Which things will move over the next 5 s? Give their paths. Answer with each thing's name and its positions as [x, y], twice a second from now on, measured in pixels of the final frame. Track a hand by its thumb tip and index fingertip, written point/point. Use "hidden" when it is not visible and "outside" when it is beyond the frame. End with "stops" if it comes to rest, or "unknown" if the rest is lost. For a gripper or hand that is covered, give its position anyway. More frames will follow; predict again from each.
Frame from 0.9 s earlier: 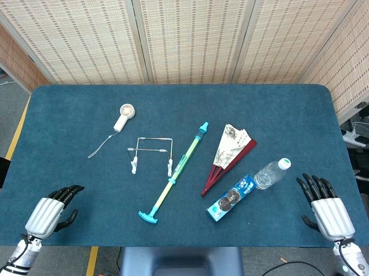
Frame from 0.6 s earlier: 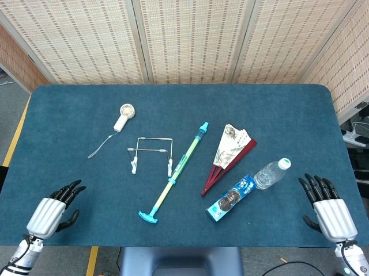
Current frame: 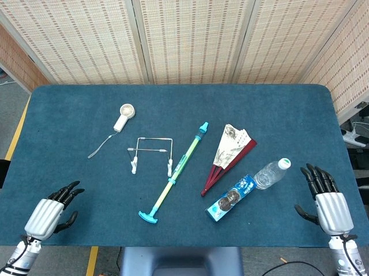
clear plastic water bottle: [271, 174] [271, 174] [267, 171] [265, 172] [263, 171] [266, 167] [263, 169] [271, 163] [266, 166] [257, 172] [260, 172]
blue cookie box: [231, 198] [231, 198] [231, 198] [228, 200] [218, 206] stops
left robot hand: [77, 212]/[84, 190] [77, 212]/[84, 193] [77, 213]/[84, 195] [77, 213]/[84, 196] stops
right robot hand: [296, 206]/[302, 168] [280, 194]/[290, 156] [261, 186]/[271, 151] [258, 175]/[260, 160] [255, 176]/[255, 159] [259, 175]/[258, 155] [257, 174]/[255, 158] [262, 168]/[264, 152] [258, 174]/[257, 155] [248, 179]/[247, 162] [251, 179]/[251, 162]

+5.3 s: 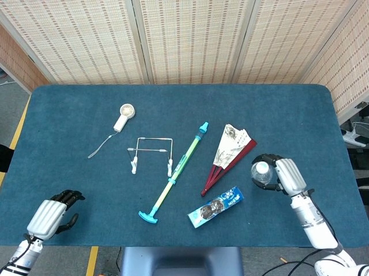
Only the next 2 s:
clear plastic water bottle: [262, 172] [269, 172] [271, 175] [275, 173] [277, 172]
right robot hand: [253, 179]/[253, 162] [262, 176]/[263, 161] [265, 182]/[265, 158] [276, 187]/[279, 149] [288, 192]/[293, 152]

